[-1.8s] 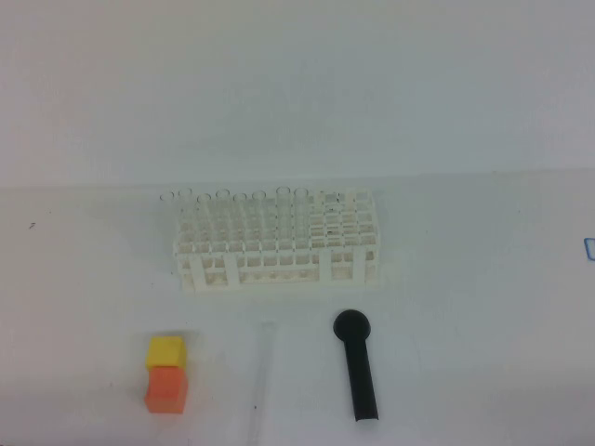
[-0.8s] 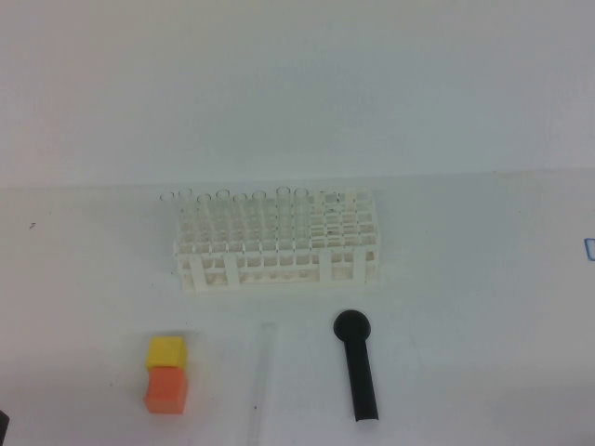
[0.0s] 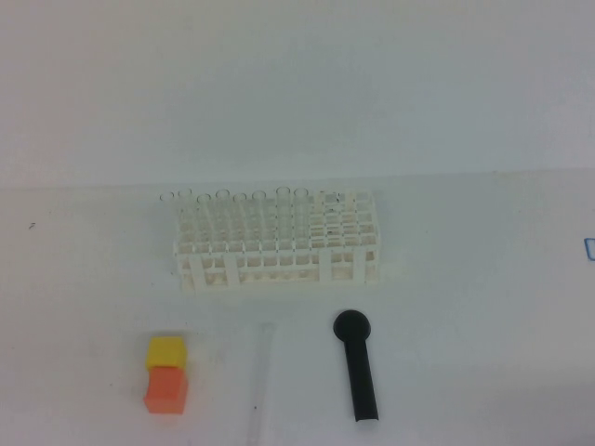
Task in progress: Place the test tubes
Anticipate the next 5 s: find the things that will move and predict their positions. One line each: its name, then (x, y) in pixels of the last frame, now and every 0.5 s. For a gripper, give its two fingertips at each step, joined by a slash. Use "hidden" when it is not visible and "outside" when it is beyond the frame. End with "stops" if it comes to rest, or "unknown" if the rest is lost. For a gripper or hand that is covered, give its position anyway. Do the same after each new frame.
left gripper: outside outside outside outside (130, 252)/(129, 238) (127, 308)/(127, 295) (184, 384)/(192, 379) (219, 387)/(228, 385) (233, 383)/(247, 383) (224, 387)/(269, 384) (221, 402)/(269, 400)

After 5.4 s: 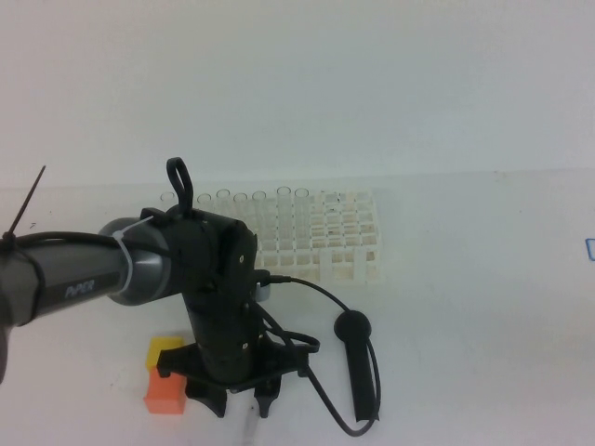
clear glass test tube: (258, 386) (264, 383) (293, 336) (317, 259) (302, 249) (316, 262) (322, 278) stops
left gripper: (220, 415)/(264, 415) (242, 410)/(272, 411) (279, 364)/(294, 357) (311, 297)/(312, 278) (314, 299)/(305, 278) (329, 313)/(322, 290) (330, 327)/(324, 302) stops
right gripper: outside outside outside outside (576, 397)/(581, 384) (541, 321)/(548, 306) (490, 284)/(497, 267) (440, 322)/(445, 308) (438, 312)/(443, 298) (438, 309)/(443, 295) (427, 304)/(433, 290)

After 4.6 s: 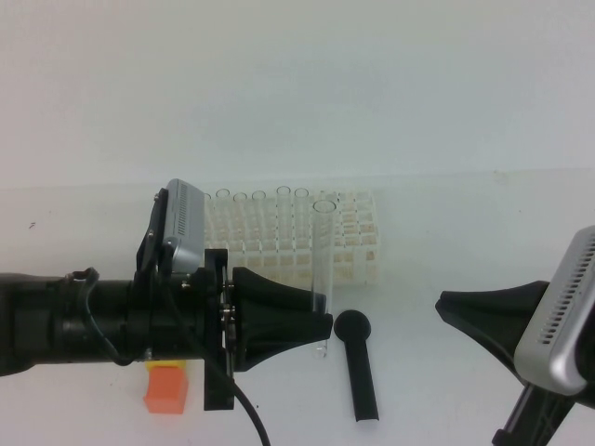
clear glass test tube: (322, 277) (322, 277) (322, 277) (322, 277) (322, 277) (322, 277) (321, 272) (320, 268) (320, 267) (319, 264) (318, 259)
left gripper: (330, 326)/(324, 302) (330, 326)/(325, 302) (331, 327)/(325, 302) (331, 327)/(325, 302) (331, 327)/(325, 302) (330, 327)/(324, 302) (331, 322)/(324, 298) (331, 318)/(324, 293) (331, 316)/(324, 292) (331, 313)/(324, 289) (330, 308)/(323, 284)
right gripper: (438, 309)/(443, 295) (424, 303)/(430, 289) (411, 296)/(416, 282) (397, 290)/(403, 276) (438, 216)/(446, 199) (410, 257)/(416, 241) (408, 263)/(416, 248) (386, 230)/(393, 213) (346, 236)/(353, 219) (316, 249)/(344, 212) (285, 238)/(328, 190)

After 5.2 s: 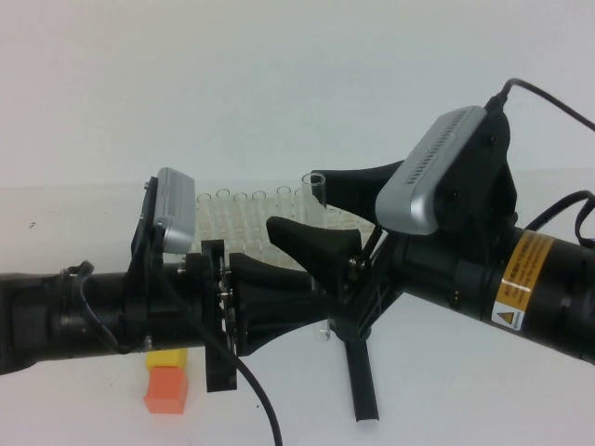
clear glass test tube: (317, 256) (315, 256) (325, 255) (371, 236) (426, 210) (436, 213) (445, 216) (455, 216) (459, 216) (455, 216) (438, 221)
left gripper: (330, 307)/(323, 282) (331, 305)/(324, 281) (333, 303)/(323, 280) (331, 319)/(322, 301) (301, 335)/(300, 322) (236, 297)/(235, 285) (172, 259)/(170, 247) (145, 272)/(145, 260) (120, 272)/(115, 257) outside outside
right gripper: (270, 229)/(313, 183) (274, 210)/(292, 190) (283, 209)/(300, 188) (326, 190)/(344, 168) (377, 164)/(398, 138) (387, 168)/(407, 143) (396, 172)/(417, 147) (404, 173)/(424, 148) (406, 173)/(426, 147) (403, 175)/(422, 148) (391, 183)/(411, 159)

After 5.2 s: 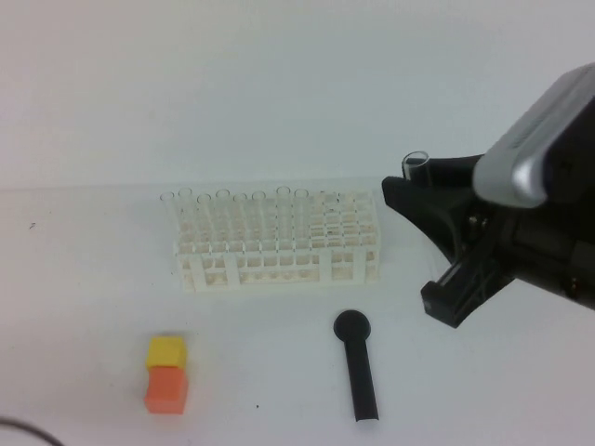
clear glass test tube: (428, 224) (375, 192) (339, 160) (333, 179) (321, 188) (320, 194) (319, 197) (321, 207) (324, 221) stops
right gripper: (385, 188)/(405, 165) (347, 151)/(370, 136) (322, 112)/(349, 106) (319, 136)/(343, 133) (308, 148)/(329, 144) (307, 156)/(327, 152) (306, 161)/(325, 157) (304, 161)/(326, 155) (300, 161)/(328, 153) (304, 121)/(322, 114) (326, 62)/(336, 54)

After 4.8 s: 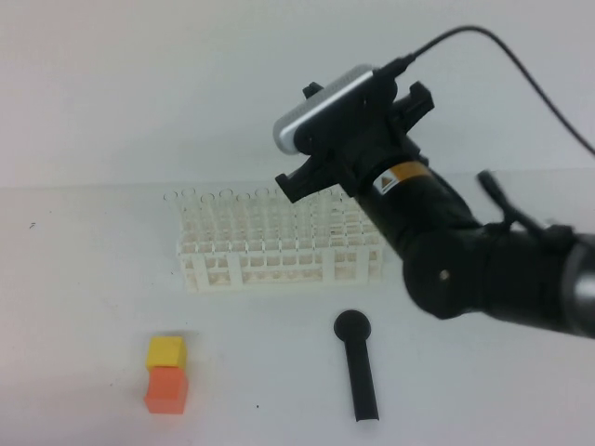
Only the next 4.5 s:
right gripper: (307, 91)/(316, 85) (356, 19)/(366, 7) (385, 5)/(398, 0) outside outside outside outside outside outside outside

